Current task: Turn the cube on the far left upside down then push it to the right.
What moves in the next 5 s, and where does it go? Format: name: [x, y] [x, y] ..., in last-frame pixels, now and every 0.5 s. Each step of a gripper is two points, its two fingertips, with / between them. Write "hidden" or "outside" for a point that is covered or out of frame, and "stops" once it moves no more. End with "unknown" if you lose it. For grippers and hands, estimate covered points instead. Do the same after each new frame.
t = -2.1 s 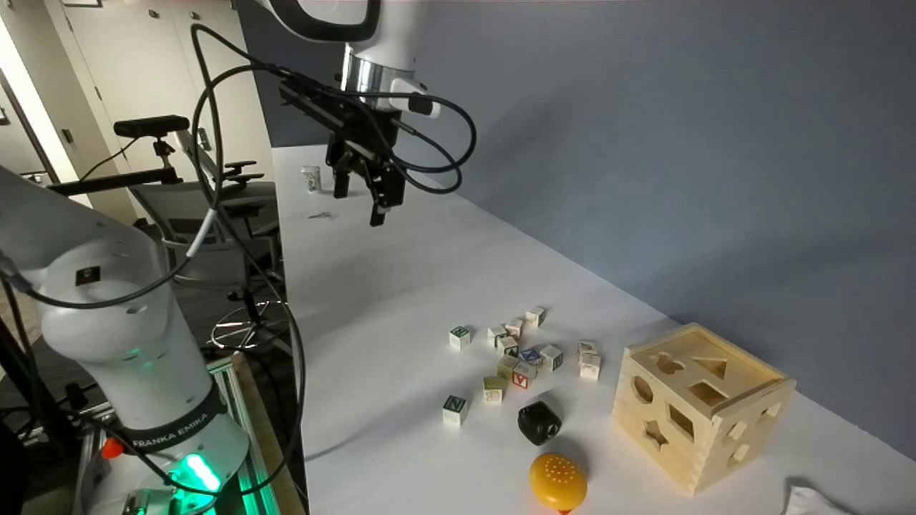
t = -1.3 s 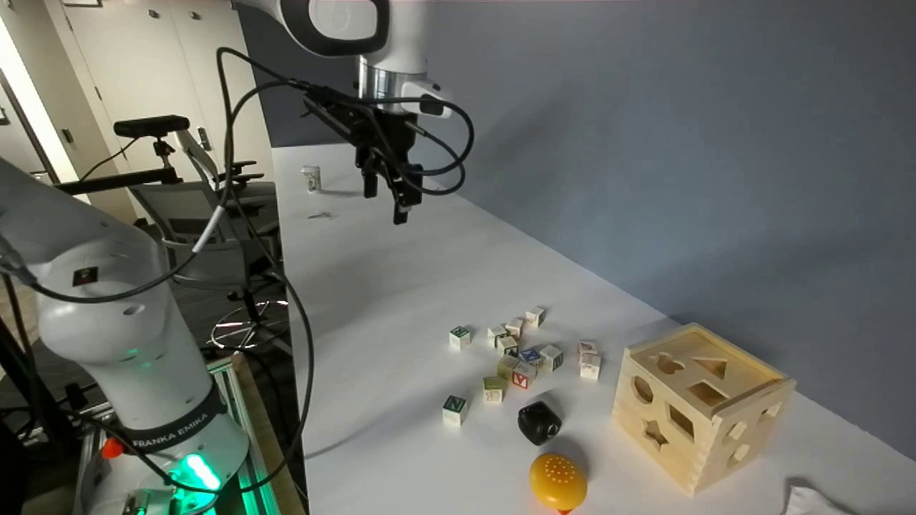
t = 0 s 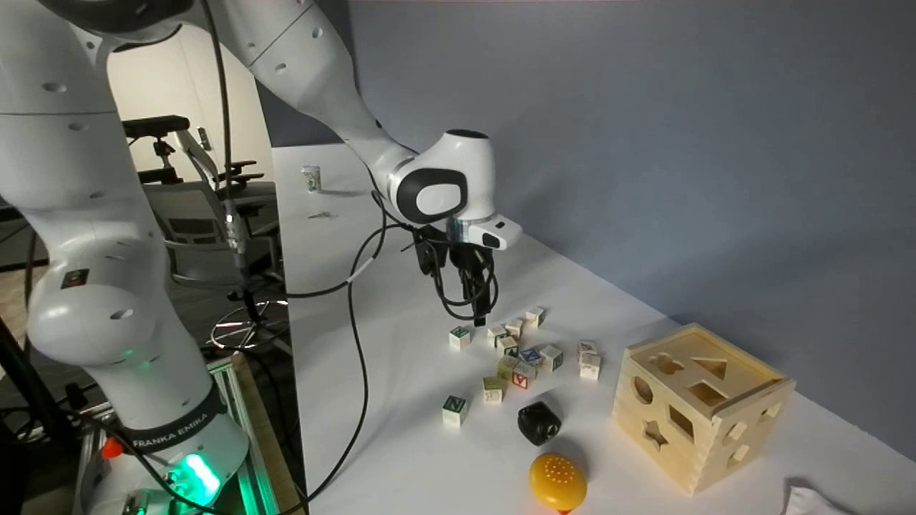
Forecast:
gripper: [480, 324]/[470, 300] [492, 322]/[479, 299] [509, 314]/[491, 299] [494, 318]/[476, 309] [488, 318]/[471, 309] [492, 319]/[477, 314] [500, 321]/[484, 319] [507, 326]/[491, 324] [508, 329]/[492, 328] [506, 333]/[493, 332] [503, 336]/[495, 335]

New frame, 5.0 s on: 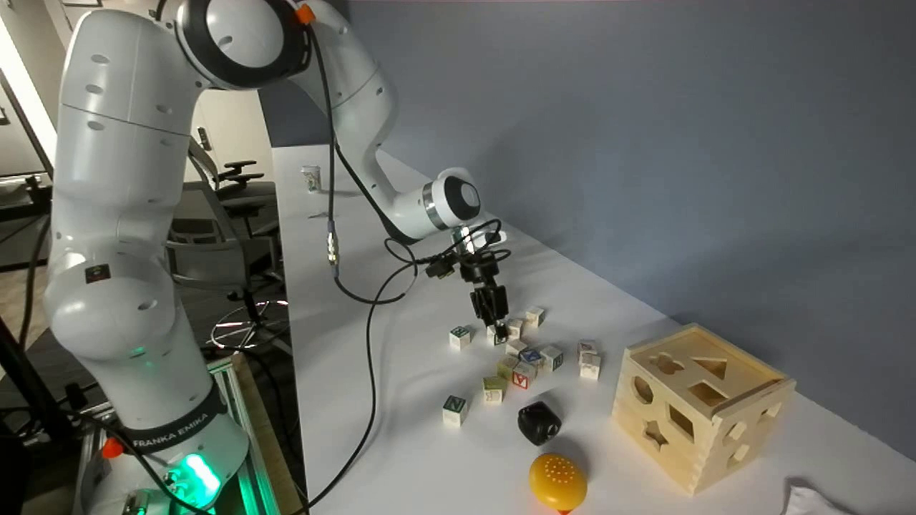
wooden cube with yellow face: [495, 333] [485, 320] [475, 307] [462, 285] [456, 275] [454, 282] [456, 285] [458, 288] [462, 291] [467, 295] [468, 296]
gripper: [503, 336]/[495, 335] [500, 327]/[493, 326] [487, 311]/[479, 305] [468, 295]/[462, 284] [460, 281]/[456, 268] [456, 289]/[452, 275] [462, 293]/[457, 280] [465, 295]/[460, 283] [470, 303]/[459, 282] [482, 312]/[464, 289] [482, 296]/[461, 279]

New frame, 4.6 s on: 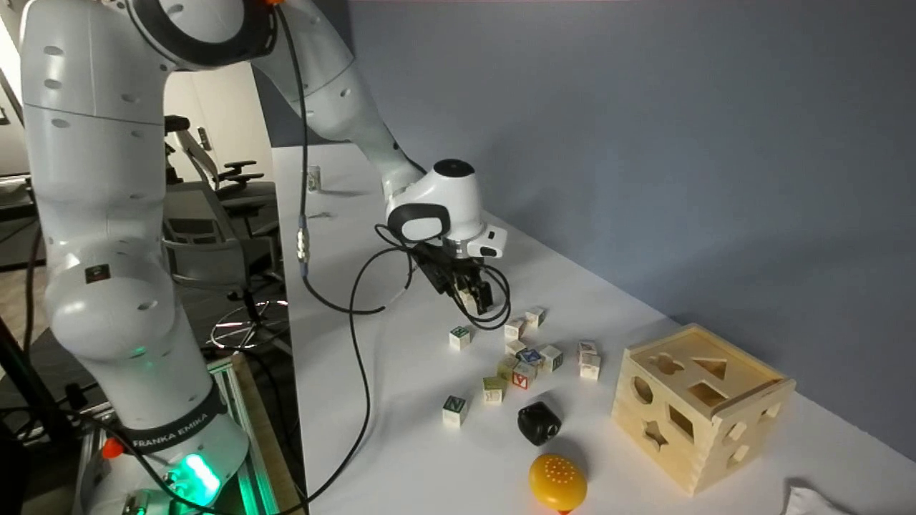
wooden cube with yellow face: [468, 296] [468, 296] [468, 296] [468, 296] [468, 296] [468, 296] [466, 300] [462, 306] [457, 310] stops
gripper: [481, 312]/[463, 290] [480, 286]/[459, 271] [468, 252]/[456, 247] [474, 267]/[474, 267] [472, 275]/[471, 275] [473, 281]/[473, 281] [473, 288]/[473, 288] [469, 297]/[469, 297] [470, 309]/[470, 309] [472, 295]/[472, 295] [460, 291]/[460, 291]

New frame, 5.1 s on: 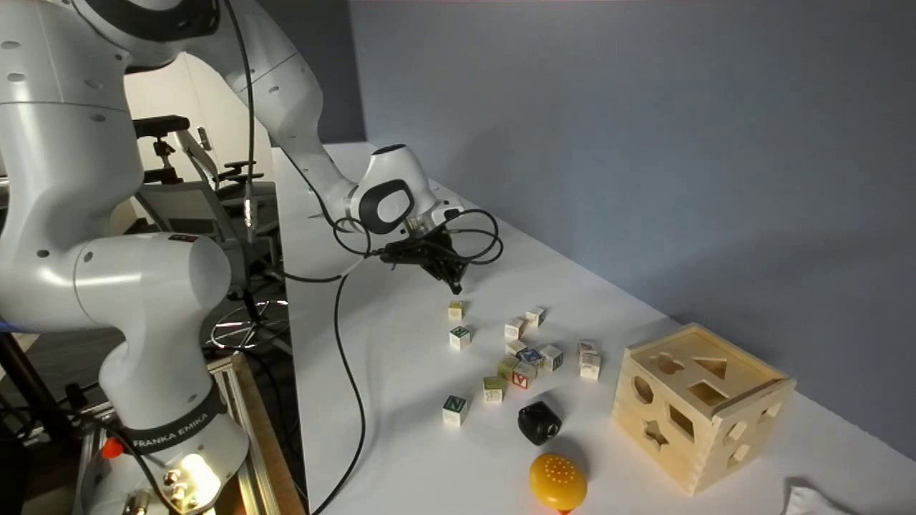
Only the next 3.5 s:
wooden cube with yellow face: [455, 310] [455, 310] [460, 319] [465, 328] [469, 338] [471, 349] stops
gripper: [458, 291]/[458, 291] [452, 298]/[452, 298] [454, 301]/[453, 301] [462, 310]/[461, 310] [468, 325]/[468, 325] [470, 335]/[469, 335] [472, 331]/[472, 330] [475, 310]/[466, 302]

